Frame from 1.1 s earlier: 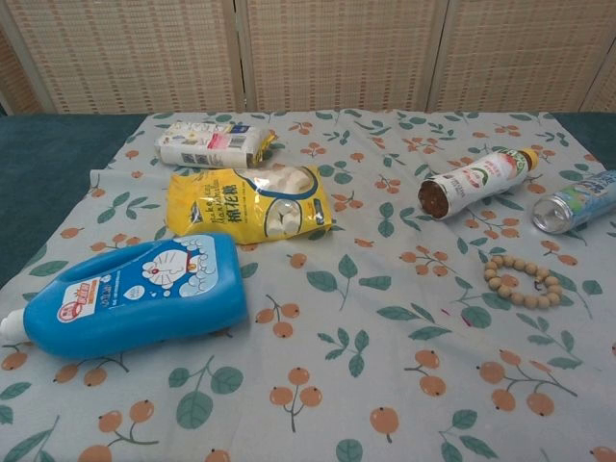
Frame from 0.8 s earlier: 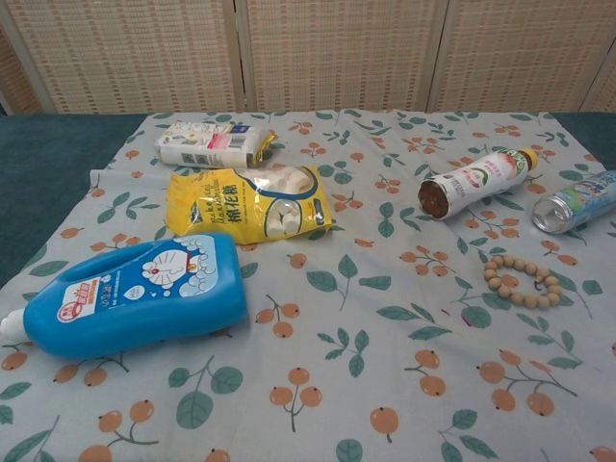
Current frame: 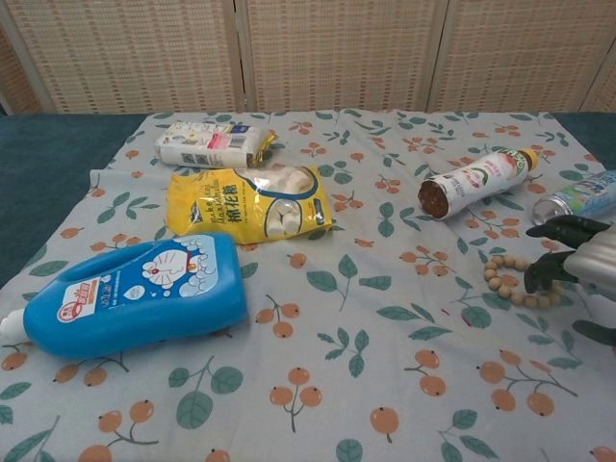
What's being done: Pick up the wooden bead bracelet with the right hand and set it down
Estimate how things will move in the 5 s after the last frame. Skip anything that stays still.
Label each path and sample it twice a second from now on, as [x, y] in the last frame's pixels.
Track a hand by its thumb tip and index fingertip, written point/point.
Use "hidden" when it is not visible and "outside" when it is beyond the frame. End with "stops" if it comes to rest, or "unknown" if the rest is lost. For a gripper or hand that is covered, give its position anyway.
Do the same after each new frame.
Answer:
wooden bead bracelet: [523, 282] [530, 287] [531, 292] [494, 221] [488, 185] [484, 209] [484, 220] [480, 225] [475, 239] [466, 245] [471, 246]
right robot hand: [574, 325]/[530, 291] [559, 320]/[535, 300] [533, 302]/[522, 292] [509, 207]/[499, 204] [515, 169]/[495, 167] [517, 182]/[484, 186] [513, 172]/[477, 195] [507, 175]/[479, 203] [499, 191]/[471, 217] [489, 211]/[462, 226] [489, 226]/[461, 227]

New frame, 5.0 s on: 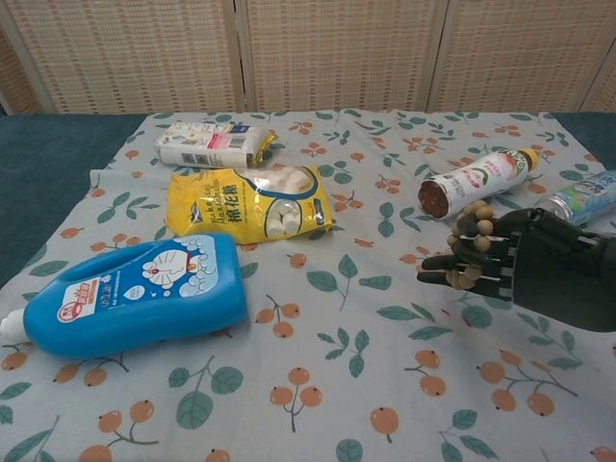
wooden bead bracelet: [471, 245] [471, 246] [470, 243] [473, 238] [476, 235] [486, 229] [504, 221] [524, 227] [536, 234] [534, 244] [524, 253]
right robot hand: [489, 226]/[461, 226] [490, 212]/[461, 230] [495, 189]/[468, 228] [485, 206]/[480, 226] [474, 212]/[461, 216] [485, 220]/[470, 249] [513, 235]/[499, 273] [542, 271]/[521, 270] [564, 299]/[536, 258] [580, 312]/[573, 267] [586, 315]/[596, 273]

